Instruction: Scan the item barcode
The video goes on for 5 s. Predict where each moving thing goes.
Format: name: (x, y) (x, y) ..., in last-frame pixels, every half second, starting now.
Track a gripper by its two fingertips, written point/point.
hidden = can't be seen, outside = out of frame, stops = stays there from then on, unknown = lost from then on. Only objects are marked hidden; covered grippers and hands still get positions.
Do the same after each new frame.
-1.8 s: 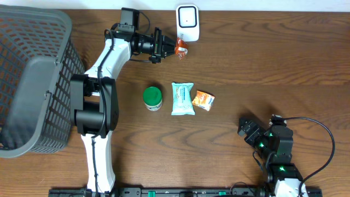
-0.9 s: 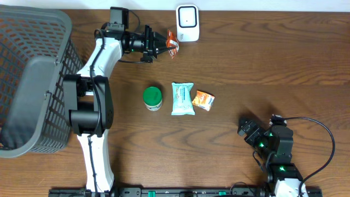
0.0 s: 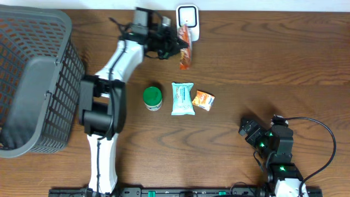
red candy bar: (185, 47) (180, 42) (182, 28) (183, 30) (183, 34) (183, 35) (189, 39) (216, 54) (237, 71) (245, 86) (253, 100)
robot's left gripper: (187, 44)/(187, 43) (180, 39)/(181, 39) (178, 23)/(179, 23) (182, 27)/(183, 27) (183, 30)/(184, 30) (183, 30)/(184, 30) (184, 31)/(185, 31) (211, 49)/(212, 49) (257, 81)/(261, 83) (225, 59)/(247, 69) (154, 15)/(183, 19)
robot's right gripper: (243, 121)/(260, 134) (244, 121)/(261, 134) (244, 121)/(262, 134) (246, 121)/(263, 135) (246, 121)/(263, 135) (246, 121)/(263, 135) (245, 121)/(262, 135) (269, 110)/(293, 128) (284, 124)/(310, 145) (284, 118)/(306, 139) (254, 104)/(274, 120)

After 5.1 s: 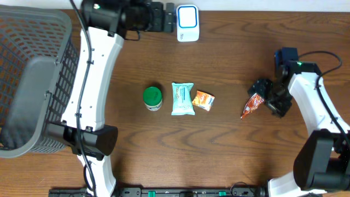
red candy bar: (254, 103) (254, 106) (253, 108) (307, 116) (325, 116) stops
small orange packet: (203, 100) (203, 100) (203, 100) (203, 100) (203, 100) (203, 100) (203, 100) (203, 100) (207, 107) (209, 113) (206, 97)
robot's left gripper: (145, 15)/(174, 19) (121, 20)/(150, 21) (113, 25)/(142, 25) (107, 12)/(138, 12) outside (17, 21)/(73, 22) outside/(55, 31) outside/(54, 32) outside/(58, 28) (14, 26)/(68, 22) (15, 25)/(69, 22)
robot's right gripper: (252, 96)/(271, 113) (249, 92)/(265, 107) (253, 103)/(258, 108) (314, 108)/(316, 110) (338, 105)/outside (267, 68)/(288, 85) (199, 76)/(222, 86) (194, 95)/(214, 102) (202, 104)/(215, 108) (204, 112)/(215, 118) (199, 99)/(208, 104)

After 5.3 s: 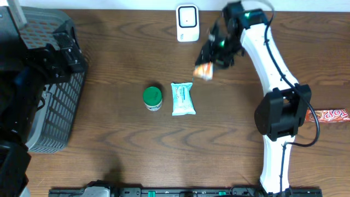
small orange packet: (203, 71) hidden hidden hidden hidden hidden hidden (337, 101) stops
robot's left gripper: (17, 25)/(70, 21) (24, 22)/(75, 19) (34, 17)/(82, 14) (40, 13)/(85, 10) (36, 15)/(82, 10) (37, 16)/(82, 8) (37, 16)/(81, 7) (25, 23)/(72, 12) (13, 31)/(63, 19) (11, 35)/(62, 23) (16, 34)/(68, 24)
robot's right gripper: (198, 61)/(208, 64) (187, 28)/(197, 30) (179, 13)/(191, 12) (185, 16)/(194, 15) (271, 36)/(280, 35) (333, 88)/outside (281, 60)/(306, 69) (188, 73)/(212, 73) (149, 85)/(174, 97) (142, 83)/(157, 106) (149, 91)/(160, 109)

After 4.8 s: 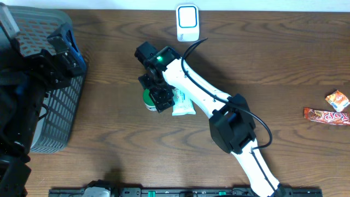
white jar with green lid: (153, 99) (154, 101) (165, 97) (178, 94) (178, 94) (177, 94) (177, 94) (177, 98) (183, 104) (181, 105) (179, 105)
light teal wipes pack: (183, 99) (183, 99) (183, 99) (197, 97) stops
robot's right gripper: (146, 90)/(159, 112) (152, 94)/(159, 107) (157, 93)/(172, 96) (166, 93)/(191, 91) (163, 93)/(188, 92) (168, 96)/(186, 96) (166, 94)/(185, 94) (169, 99)/(185, 100) (176, 104)/(192, 109) (172, 105)/(187, 111) (169, 107)/(184, 113)

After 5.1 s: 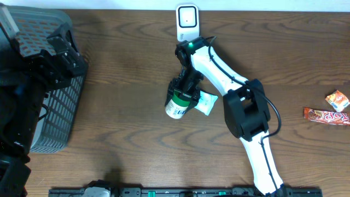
white jar with green lid: (178, 106) (174, 106) (174, 108) (182, 96) (181, 81) hidden hidden hidden hidden hidden hidden
robot's left gripper: (16, 35)/(68, 25) (16, 35)/(68, 25) (16, 35)/(68, 25) (16, 35)/(68, 25) (16, 35)/(68, 25) (22, 46)/(72, 37) (35, 86)/(81, 79) stops
robot's right gripper: (167, 107)/(183, 113) (158, 111)/(175, 116) (163, 110)/(180, 114) (171, 95)/(189, 97) (173, 79)/(190, 78) (172, 68)/(189, 67) (169, 61)/(185, 59) (176, 34)/(192, 34) (177, 11)/(194, 9) (175, 13)/(191, 9) (182, 10)/(198, 6)

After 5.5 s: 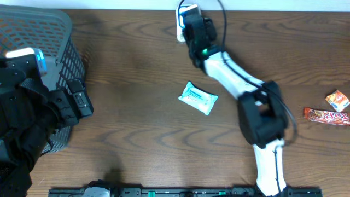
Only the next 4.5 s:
robot's right gripper: (193, 26)/(209, 21) (279, 48)/(295, 56) (318, 74)/(331, 85) (310, 84)/(328, 100) (341, 51)/outside (253, 62)/(279, 71) (199, 86)/(221, 89) (194, 93)/(214, 95) (193, 98)/(212, 95) (200, 98)/(202, 97)

